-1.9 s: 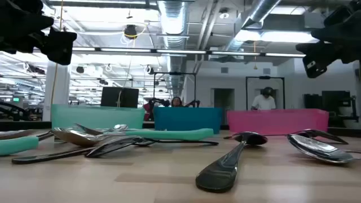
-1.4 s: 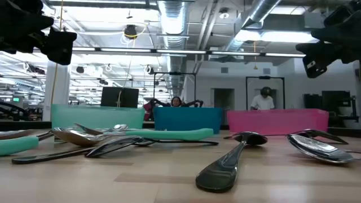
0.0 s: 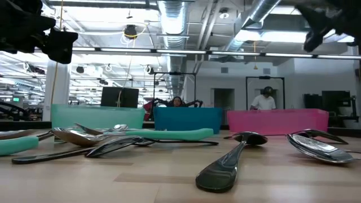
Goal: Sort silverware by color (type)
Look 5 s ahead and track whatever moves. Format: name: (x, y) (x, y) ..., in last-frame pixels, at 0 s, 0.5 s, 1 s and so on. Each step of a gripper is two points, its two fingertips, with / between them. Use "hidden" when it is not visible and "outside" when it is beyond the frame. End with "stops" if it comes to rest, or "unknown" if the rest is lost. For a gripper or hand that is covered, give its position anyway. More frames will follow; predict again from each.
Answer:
mint-handled spoon: hidden hidden hidden hidden hidden hidden hidden hidden hidden (345, 104) (287, 101)
robot's left gripper: (76, 37)/(55, 26) (77, 38)/(57, 23) (92, 53)/(90, 42) (91, 62)/(94, 52) (93, 62)/(90, 50) (86, 44)/(80, 28) (86, 50)/(80, 33) (85, 53)/(80, 37) (84, 56)/(79, 41) (85, 57)/(81, 42) (85, 58)/(82, 43)
robot's right gripper: outside/(295, 5) (288, 2)/(286, 14) (308, 53)/(313, 58) (356, 73)/outside outside outside outside outside outside outside (203, 69)/(206, 70)

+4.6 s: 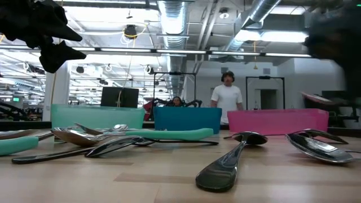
mint-handled spoon: (345, 104) (272, 100) (200, 96) (127, 92) (125, 98) (121, 95) hidden hidden hidden hidden hidden
robot's right gripper: (336, 103)/(339, 105) (186, 65)/(188, 67) (131, 65)/(133, 66) (124, 84)/(126, 84) (121, 91)/(123, 92) (116, 91)/(120, 91) (118, 88)/(122, 88) (161, 22)/(164, 24) outside (277, 23)/(277, 25) (302, 79)/(300, 82)

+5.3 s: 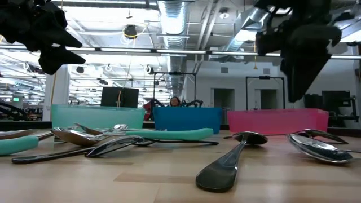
all-metal fork: (293, 135) (293, 135) (293, 135) (293, 134) (276, 121) (234, 90) (191, 58) (180, 86) (176, 102) hidden hidden
robot's right gripper: (297, 102)/(293, 104) (294, 133)/(288, 131) (302, 147)/(297, 146) (301, 147)/(300, 147) (281, 135)/(281, 135) (234, 91)/(234, 92) (178, 49)/(179, 50) (178, 90)/(179, 91) (172, 100)/(173, 101) (171, 114)/(173, 115) (170, 114)/(172, 115)

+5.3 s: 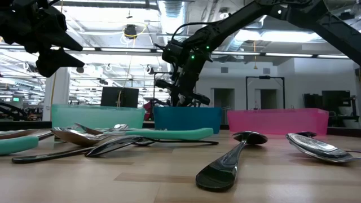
robot's right gripper: (170, 115)/(173, 116) (169, 111)/(175, 113) (189, 54)/(193, 58) (251, 42)/(254, 43) (319, 52)/(321, 55) (340, 39)/(350, 51) outside outside outside outside outside

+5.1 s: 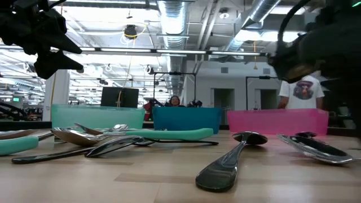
mint-handled spoon: (337, 149) (295, 113) (226, 99) (172, 73) (148, 54) (129, 63) (119, 77) (116, 90) (121, 99) (122, 100) (124, 109)
robot's left gripper: (82, 68)/(81, 55) (82, 69)/(80, 56) (83, 69)/(81, 58) (83, 69)/(82, 59) (84, 69)/(83, 59) (83, 70)/(83, 61) stops
robot's right gripper: (359, 154)/outside (278, 111)/(281, 111) (199, 99)/(202, 101) (158, 68)/(160, 70) (143, 45)/(145, 46) (124, 56)/(125, 56) (116, 70)/(118, 70) (111, 85)/(113, 85) (116, 93)/(117, 93) (117, 95)/(119, 95) (117, 106)/(119, 106)

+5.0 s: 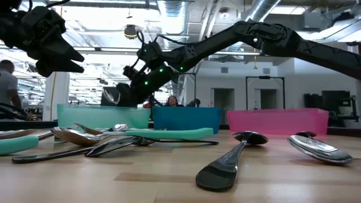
fork with blue-grey handle: (127, 132) (127, 132) (127, 132) (127, 132) (127, 132) (127, 132) (127, 132) (127, 132) (131, 129) (137, 123) (142, 118)
robot's left gripper: (83, 72)/(83, 63) (83, 72)/(83, 63) (83, 72)/(83, 63) (82, 72)/(82, 62) (74, 70)/(67, 57) (85, 82)/(78, 71) (122, 67)/(120, 62) (148, 99)/(146, 99) (150, 130)/(148, 135) (151, 134)/(151, 135) (161, 96)/(161, 96)
robot's right gripper: (117, 106)/(119, 106) (115, 105)/(121, 106) (122, 74)/(129, 76) (178, 28)/(182, 31) (215, 8)/(216, 16) outside/(228, 9) (246, 9)/(241, 18) outside/(245, 10) outside/(244, 10) outside/(246, 6) outside

